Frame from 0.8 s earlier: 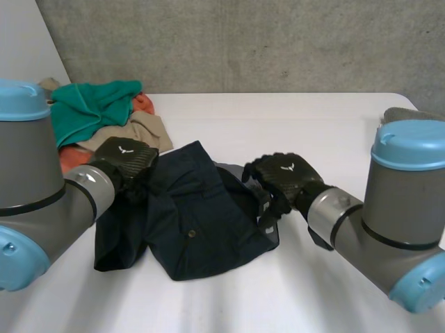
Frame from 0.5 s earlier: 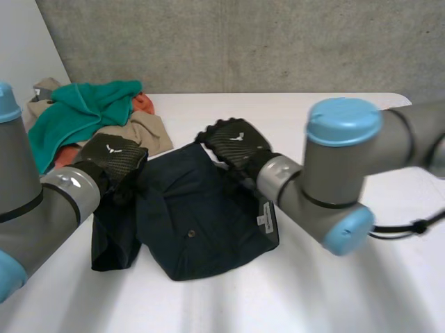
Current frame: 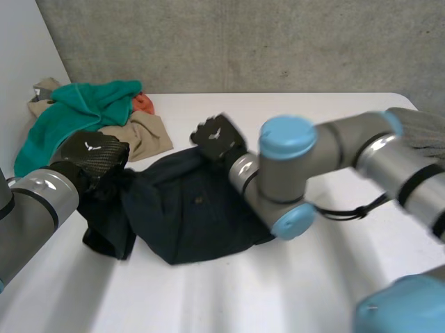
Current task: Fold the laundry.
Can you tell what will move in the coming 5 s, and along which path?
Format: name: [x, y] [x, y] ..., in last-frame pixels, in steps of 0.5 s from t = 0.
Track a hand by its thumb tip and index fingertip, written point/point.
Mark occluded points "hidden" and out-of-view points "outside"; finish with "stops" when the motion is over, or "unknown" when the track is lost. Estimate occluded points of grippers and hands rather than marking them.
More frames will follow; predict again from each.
dark navy shorts: [182, 204] [235, 207] [230, 207] [231, 182] [219, 75] [222, 128] [230, 225] [229, 236] [229, 236] [229, 236] [232, 229]
left robot hand: [106, 197]/[121, 178] [149, 201]/[165, 176] [133, 187]/[146, 145] [146, 152]/[158, 127] [124, 59]/[136, 37] [133, 125]/[149, 95] [152, 234]/[175, 195] [202, 185]/[231, 160] [199, 176]/[219, 154] [208, 177]/[232, 156] [189, 174]/[209, 155]
right robot hand: [209, 161]/[195, 142] [293, 196]/[280, 176] [290, 197]/[275, 177] [287, 145]/[274, 125] [301, 53]/[288, 31] [312, 128]/[299, 109] [322, 247]/[308, 230] [315, 253]/[300, 236] [314, 250]/[300, 234] [313, 248]/[299, 230] [317, 243]/[303, 226]

